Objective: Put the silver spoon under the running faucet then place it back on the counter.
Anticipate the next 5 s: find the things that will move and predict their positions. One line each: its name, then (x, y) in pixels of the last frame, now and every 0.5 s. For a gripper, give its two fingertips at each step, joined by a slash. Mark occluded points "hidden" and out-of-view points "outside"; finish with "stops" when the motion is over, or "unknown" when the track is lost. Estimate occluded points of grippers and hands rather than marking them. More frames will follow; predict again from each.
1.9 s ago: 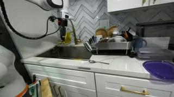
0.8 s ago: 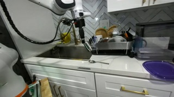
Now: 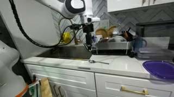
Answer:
silver spoon: (98, 62) (98, 62) (98, 62) (98, 62) (98, 62) (98, 62) (98, 62) (97, 61) (90, 56) (80, 47) (80, 47)
gripper: (90, 49)/(91, 47) (94, 54)/(94, 51) (94, 55)/(95, 52) (97, 59)/(98, 55) (98, 62)/(98, 58) (98, 63)/(98, 60) (98, 64)/(99, 60) (97, 62)/(98, 62) (90, 58)/(90, 58) (80, 48)/(81, 47) (80, 48)/(81, 48)

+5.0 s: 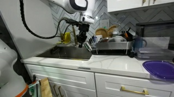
silver spoon: (80, 47) (80, 43) (79, 38) (79, 35) (74, 35) (71, 37) (70, 40) (70, 41) (71, 42) (70, 43) (69, 44)
gripper: (80, 48)/(81, 48) (78, 42)/(79, 42) (79, 36)/(79, 36) (80, 36)/(80, 36) (76, 35)/(76, 35) (70, 38)/(70, 38) (70, 40)/(70, 40) (70, 42)/(70, 42) (71, 43)/(71, 42) (71, 44)/(71, 44) (70, 44)/(70, 44)

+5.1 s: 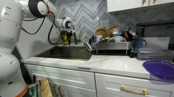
silver spoon: (69, 44) (69, 44) (69, 44) (69, 44) (68, 45) (67, 45) (67, 42) (68, 42) (71, 44) (75, 45) (74, 47)
gripper: (69, 45)/(69, 44) (69, 45)/(69, 45) (69, 45)/(69, 45) (69, 45)/(69, 45) (68, 45)/(68, 45) (68, 46)/(68, 46) (67, 43)/(67, 43) (68, 42)/(68, 42) (71, 44)/(72, 45) (75, 46)/(76, 46) (74, 47)/(74, 47)

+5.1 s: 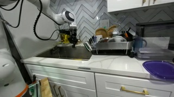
silver spoon: (74, 47) (74, 46) (75, 43) (76, 40) (78, 38) (81, 46) (83, 49) (85, 51) (88, 52) (90, 54) (93, 56)
gripper: (74, 48)/(74, 48) (73, 48)/(74, 48) (77, 37)/(77, 37) (79, 28)/(80, 28) (77, 37)/(78, 37) (83, 47)/(83, 47) (83, 48)/(84, 48) (84, 48)/(85, 48) (88, 52)/(88, 51) (89, 54)/(89, 54) (93, 55)/(93, 55)

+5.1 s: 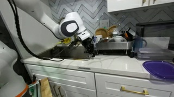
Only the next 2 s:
silver spoon: (93, 56) (94, 59) (95, 61) stops
gripper: (94, 57)/(94, 56) (93, 60)/(94, 60) (93, 63)/(94, 60) (91, 63)/(95, 57) (83, 55)/(88, 51)

